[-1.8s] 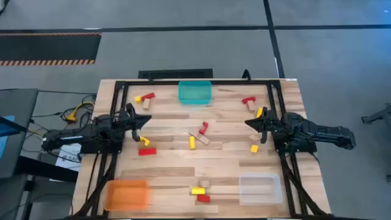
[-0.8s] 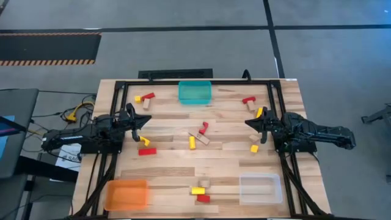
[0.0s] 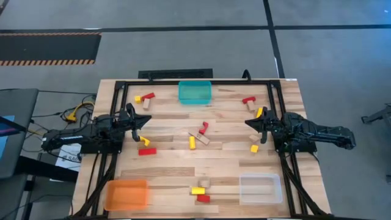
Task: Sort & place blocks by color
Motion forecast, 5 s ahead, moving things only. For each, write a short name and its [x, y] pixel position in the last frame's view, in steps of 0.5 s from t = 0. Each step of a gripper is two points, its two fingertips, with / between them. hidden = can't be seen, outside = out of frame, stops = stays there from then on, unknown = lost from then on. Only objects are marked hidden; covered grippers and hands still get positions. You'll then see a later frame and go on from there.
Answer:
small wooden block: [255, 137] [255, 137] [255, 137] [255, 137] [255, 137] [255, 137] hidden hidden hidden [227, 121] [215, 111]
robot's left gripper: [152, 117]/[152, 117] [152, 117]/[152, 117] [153, 119]/[153, 119] [152, 115]/[152, 115] [152, 110]/[152, 110] [169, 112]/[169, 112] [172, 108]/[175, 116] [171, 106]/[176, 117] [171, 106]/[176, 117] [171, 111]/[175, 119] [164, 119]/[170, 125]
robot's right gripper: [245, 123]/[245, 122] [245, 123]/[245, 122] [245, 122]/[245, 122] [245, 121]/[245, 120] [249, 113]/[249, 113] [248, 130]/[249, 129] [251, 139]/[259, 133] [250, 143]/[260, 135] [252, 143]/[258, 139] [224, 121]/[227, 118] [191, 92]/[194, 89]

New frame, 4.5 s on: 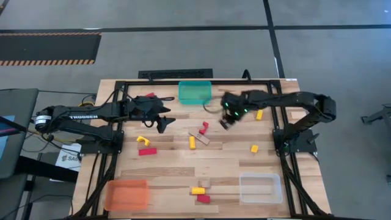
small wooden block: [227, 121] [215, 111] [203, 101] [191, 92] stops
yellow arch block: [144, 141] [144, 141] [144, 141] [144, 141] [144, 141] [144, 141] [144, 141] [143, 154] [132, 187] [125, 203] [119, 197]
robot's left gripper: [171, 111]/[175, 119] [164, 119]/[170, 125] [161, 122]/[167, 129] [151, 136]/[155, 144] [148, 128]/[145, 139] [146, 131]/[141, 141] [143, 136]/[140, 142] [145, 142]/[145, 144] [124, 191]/[123, 193] [123, 198]/[122, 203] [119, 184]/[119, 195]
robot's right gripper: [224, 121]/[227, 118] [191, 92]/[194, 89] [191, 93]/[199, 87] [205, 100]/[212, 92] [218, 117]/[225, 108] [221, 122]/[228, 114] [219, 121]/[227, 113] [220, 118]/[227, 109] [213, 114]/[219, 104] [210, 110]/[216, 101] [213, 113]/[219, 104]

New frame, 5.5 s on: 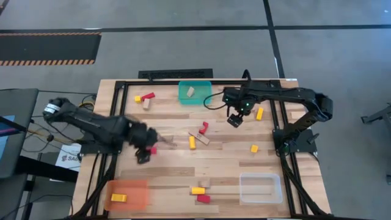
small wooden block: [250, 106] [251, 105] [252, 105] [244, 101] [235, 95] hidden hidden [200, 96] stops
robot's left gripper: [151, 142]/[152, 152] [165, 120]/[168, 128] [166, 118]/[169, 126] [164, 117]/[168, 125] [147, 117]/[152, 125] [137, 111]/[144, 116] [136, 108]/[144, 112] [139, 100]/[149, 104] [139, 99]/[150, 102] [142, 105]/[151, 108] [152, 108]/[155, 109]
robot's right gripper: [236, 121]/[243, 112] [245, 112]/[255, 107] [248, 107]/[258, 104] [248, 111]/[254, 108] [221, 92]/[225, 91] [196, 89]/[199, 88] [194, 87]/[204, 83] [208, 92]/[217, 85] [218, 97]/[228, 89] [218, 101]/[228, 92] [220, 102]/[230, 93]

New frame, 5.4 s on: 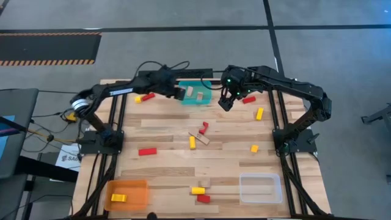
long red block: [147, 152] [147, 152] [147, 152] [147, 152] [154, 152] [161, 152] [170, 148] [184, 139] [192, 134] [195, 130] [249, 155]
robot's left gripper: [179, 93]/[182, 94] [184, 86]/[192, 90] [159, 109]/[164, 119] [152, 137]/[151, 150] [148, 144]/[149, 156] [150, 150]/[150, 154] [178, 148]/[177, 150] [190, 133]/[189, 134] [194, 133]/[192, 134] [197, 126]/[194, 128] [191, 114]/[192, 118]
robot's right gripper: [221, 103]/[230, 93] [221, 106]/[230, 96] [223, 104]/[232, 94] [222, 105]/[231, 94] [230, 110]/[239, 99] [249, 108]/[260, 98] [232, 136]/[232, 120] [204, 139]/[199, 121] [194, 137]/[189, 123] [199, 132]/[198, 130] [252, 162]/[252, 160]

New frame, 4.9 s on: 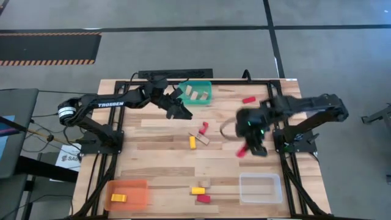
long red block: [245, 149] [264, 182] [261, 186] [254, 184] [250, 183] stops
robot's left gripper: [192, 115]/[191, 118] [190, 111]/[191, 116] [190, 111]/[192, 116] [191, 111]/[193, 117] [191, 114]/[194, 120] [191, 119]/[194, 124] [181, 124]/[186, 129] [171, 124]/[176, 130] [169, 122]/[174, 129] [169, 121]/[173, 128] [172, 117]/[176, 124]
robot's right gripper: [246, 152]/[246, 150] [264, 190]/[265, 189] [267, 186]/[269, 184] [265, 188]/[270, 183] [240, 155]/[244, 151] [236, 108]/[243, 104] [216, 124]/[216, 114] [206, 133]/[202, 124] [206, 132]/[203, 126] [213, 126]/[213, 124] [234, 140]/[234, 139]

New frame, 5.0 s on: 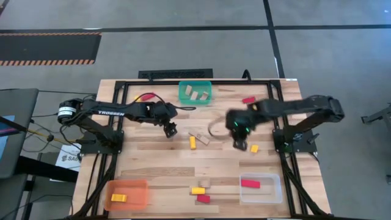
yellow cylinder block: [192, 142] [192, 142] [192, 142] [192, 142] [192, 142] hidden hidden hidden hidden [143, 189] [135, 196]
robot's left gripper: [172, 117]/[176, 124] [184, 116]/[186, 124] [190, 118]/[191, 127] [187, 125]/[191, 130] [182, 134]/[189, 134] [186, 137]/[195, 140] [190, 138]/[198, 141] [189, 142]/[194, 144] [187, 145]/[189, 148] [147, 180]/[148, 184] [135, 191]/[135, 197]
robot's right gripper: [234, 140]/[234, 139] [255, 182]/[256, 180] [267, 193]/[268, 190] [270, 198]/[271, 187] [274, 194]/[275, 182] [275, 188]/[275, 176] [278, 188]/[278, 176] [279, 186]/[278, 173] [269, 180]/[270, 168] [239, 170]/[241, 159] [227, 161]/[230, 152]

